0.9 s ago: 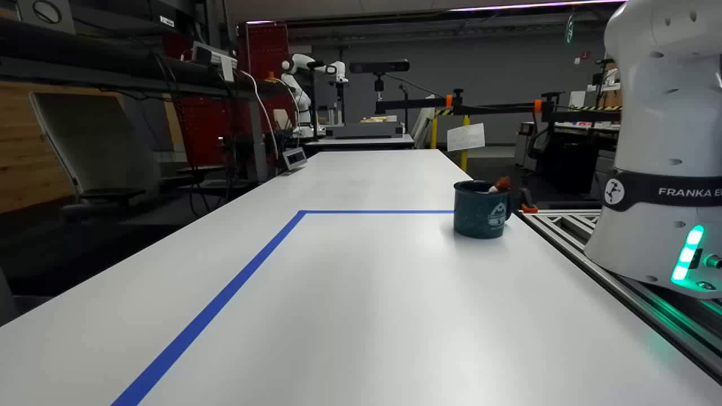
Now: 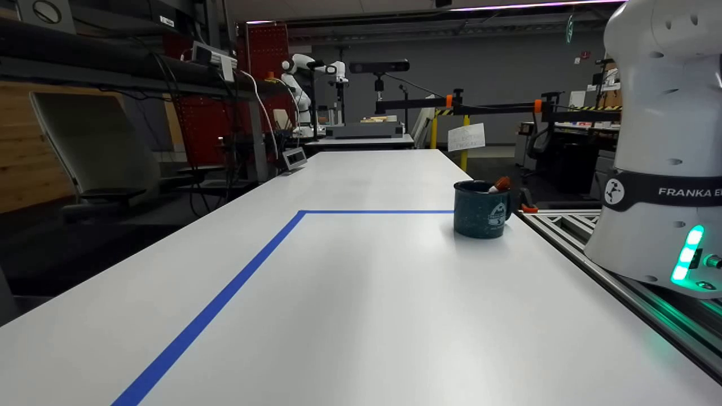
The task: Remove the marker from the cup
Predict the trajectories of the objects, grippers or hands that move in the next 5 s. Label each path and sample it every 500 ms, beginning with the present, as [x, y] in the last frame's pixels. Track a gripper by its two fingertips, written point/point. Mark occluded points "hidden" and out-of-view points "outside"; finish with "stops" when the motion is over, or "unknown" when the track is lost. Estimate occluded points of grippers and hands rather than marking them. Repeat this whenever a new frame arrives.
gripper: [443, 7]/[439, 0] [466, 72]/[467, 71] [485, 116]/[489, 120] [484, 134]/[488, 146] [481, 141]/[487, 155] [483, 145]/[489, 158] [479, 158]/[486, 172] [481, 175]/[487, 185] [485, 183]/[492, 192] [484, 192]/[491, 198] [484, 197]/[487, 200]

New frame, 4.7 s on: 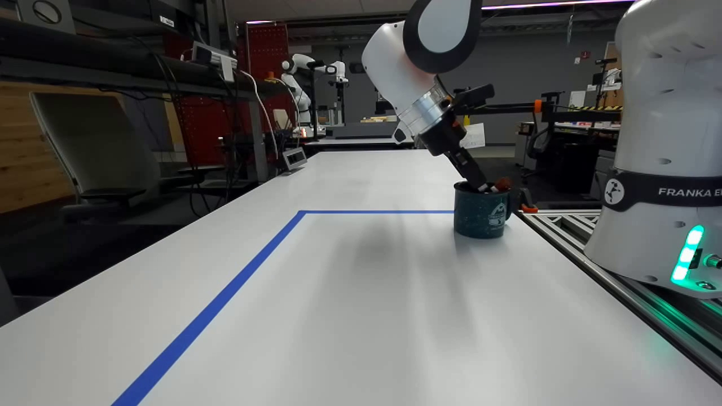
marker with red-brown cap: [484, 200] [485, 182] [486, 163] [479, 151] [439, 160] [411, 172] [408, 190] [405, 208] [403, 219] stops
gripper: [484, 192]/[490, 199] [485, 197]/[487, 200] [506, 170]/[509, 171] [482, 146]/[483, 146] [435, 152]/[433, 153] [410, 176]/[407, 177] [407, 203]/[404, 206] [407, 217]/[405, 221] [410, 212]/[406, 220] [424, 178]/[423, 189] [422, 142]/[425, 150]

